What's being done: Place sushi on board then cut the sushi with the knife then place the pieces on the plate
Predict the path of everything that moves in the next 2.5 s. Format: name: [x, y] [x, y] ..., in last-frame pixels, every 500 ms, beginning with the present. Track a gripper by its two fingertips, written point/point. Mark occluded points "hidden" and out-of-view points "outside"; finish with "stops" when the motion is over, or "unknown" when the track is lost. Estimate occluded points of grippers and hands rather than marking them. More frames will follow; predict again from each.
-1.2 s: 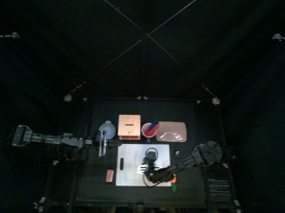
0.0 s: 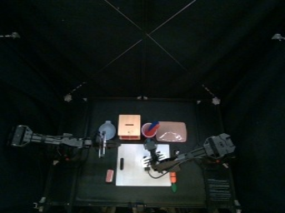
left gripper: [121, 144]/[121, 145] [120, 144]/[120, 145] [119, 142]/[119, 144] [118, 141]/[118, 143] [116, 141]/[116, 142] [114, 141]/[114, 142]
right gripper: [143, 163]/[156, 159] [152, 142]/[160, 140] [153, 127]/[157, 129] [152, 124]/[156, 127] [150, 124]/[154, 127] [149, 124]/[152, 127]

